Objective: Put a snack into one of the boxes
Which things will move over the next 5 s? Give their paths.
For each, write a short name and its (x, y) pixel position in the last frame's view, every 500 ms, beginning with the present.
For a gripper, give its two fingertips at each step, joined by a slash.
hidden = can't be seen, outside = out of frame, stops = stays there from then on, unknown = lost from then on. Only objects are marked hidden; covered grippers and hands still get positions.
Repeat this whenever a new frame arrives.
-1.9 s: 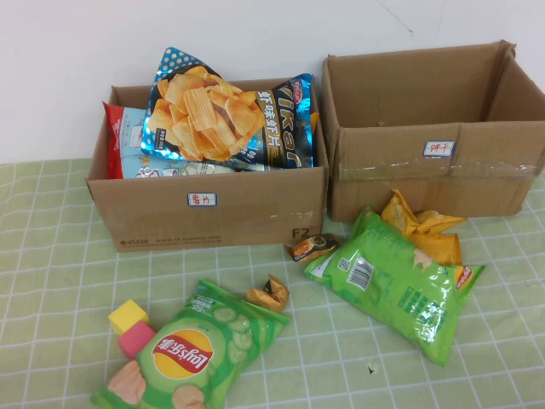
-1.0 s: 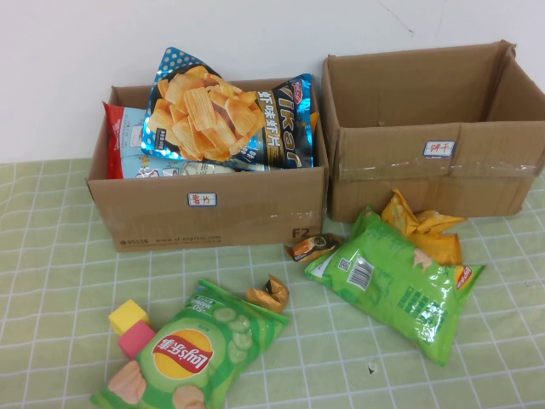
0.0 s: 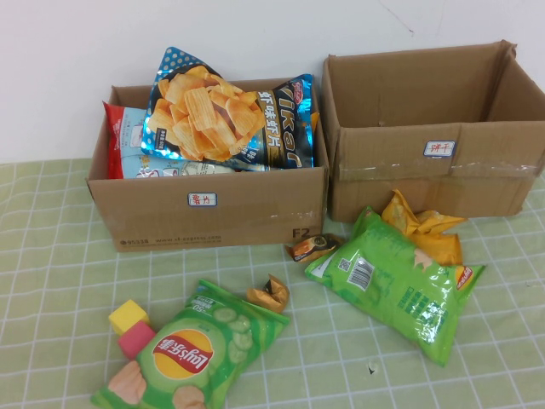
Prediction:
green Lay's chip bag with large logo: (191, 354) (191, 354) (191, 354) (191, 354) (194, 352) (196, 349) (196, 349) (207, 342) (220, 334) (233, 329) (234, 329)
orange and black snack packet: (269, 295) (269, 295) (269, 295) (269, 295) (271, 293) (271, 293) (271, 293) (276, 288) (282, 282) (287, 273) (285, 271)
left gripper: outside outside outside (99, 357)/(98, 388) (124, 358)/(127, 396) (127, 329)/(125, 355) (145, 317)/(147, 330) (162, 330)/(165, 341) (177, 347)/(179, 358) (195, 352)/(197, 364) (206, 337)/(202, 350)

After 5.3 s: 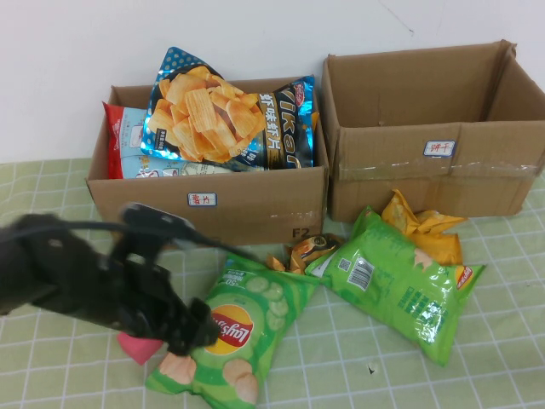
green Lay's chip bag with large logo: (234, 330) (237, 331) (244, 333) (257, 153) (252, 76) (234, 67) (226, 63) stops
blue shrimp chip bag: (227, 118) (227, 118) (227, 118) (227, 119) (227, 128) (225, 143) (227, 153) stops
left gripper: (213, 328)/(204, 342) (226, 334)/(215, 350) (238, 337)/(228, 354) (251, 162)/(242, 176) (254, 85)/(246, 99) (250, 72)/(243, 91) outside outside outside outside outside
right gripper: outside outside outside outside outside outside outside outside outside (471, 219)/(479, 228) (446, 218)/(460, 233)

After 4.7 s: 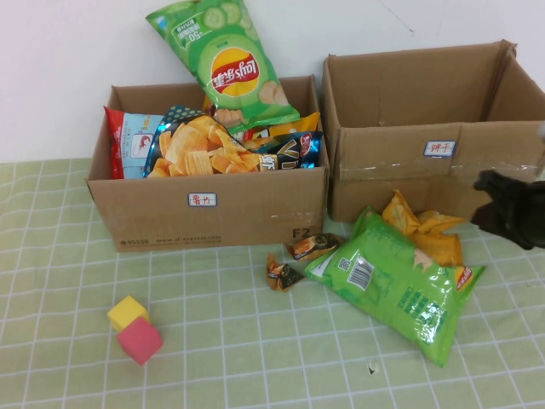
green chip bag with barcode: (398, 284) (398, 284) (394, 286) (391, 287) (390, 287) (390, 287) (390, 288) (388, 290) stops
small yellow snack packet: (437, 224) (435, 226) (425, 227) (405, 179) hidden hidden hidden hidden hidden hidden hidden
small yellow snack packet: (399, 216) (399, 216) (392, 216) (378, 218) (375, 218) (375, 218) (373, 219) (367, 220) (373, 139) (405, 28) (384, 134)
small yellow snack packet: (434, 249) (434, 249) (430, 251) (426, 249) stops
orange and black snack packet: (282, 273) (282, 273) (281, 273) (279, 274) (278, 274) (278, 274) (278, 275) (274, 277) stops
orange and black snack packet: (313, 247) (313, 247) (312, 250) (310, 251) (310, 251) (310, 251) (309, 251) (302, 251) (297, 251) stops
right gripper: (471, 219)/(479, 228) (429, 217)/(448, 237) (413, 222)/(426, 237) (408, 176)/(422, 190) (403, 155)/(416, 167) (391, 185)/(400, 197) (380, 208)/(386, 220) (367, 207)/(373, 218) (374, 126)/(379, 138) (403, 2)/(408, 10) (367, 2)/(370, 9)

